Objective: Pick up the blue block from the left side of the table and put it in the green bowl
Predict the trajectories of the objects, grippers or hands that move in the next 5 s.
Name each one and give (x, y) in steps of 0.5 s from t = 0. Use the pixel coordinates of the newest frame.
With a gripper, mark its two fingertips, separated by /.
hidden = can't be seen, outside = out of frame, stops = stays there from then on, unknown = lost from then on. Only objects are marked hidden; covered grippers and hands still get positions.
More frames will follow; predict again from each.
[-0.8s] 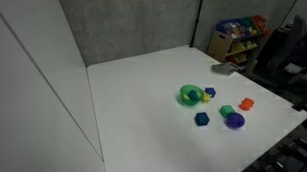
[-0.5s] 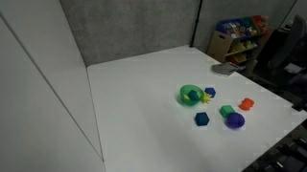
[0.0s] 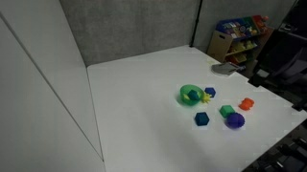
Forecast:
dark blue block: (202, 119) (202, 119) (202, 119) (202, 119) (202, 119) (202, 119) (202, 118) (201, 114) (197, 96) (194, 79) (194, 80)
gripper: (263, 77)/(254, 85) (230, 84)/(215, 90) (216, 91)/(199, 96) (214, 101)/(198, 105) (213, 108)/(198, 112) (212, 114)/(197, 117) (212, 116)/(197, 119) (205, 114)/(197, 116) (199, 93)/(191, 94) (199, 80)/(190, 81) (202, 79)/(194, 80)

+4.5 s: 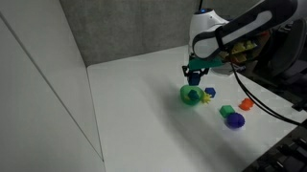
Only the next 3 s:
dark blue block: (194, 79) (194, 80) (193, 81) (192, 84) (190, 86) stops
gripper: (199, 80)/(190, 81) (202, 79)/(194, 80) (201, 81)/(194, 82) (198, 81)/(188, 83) (195, 77)/(181, 80) (192, 72)/(177, 76) (207, 74)/(190, 78)

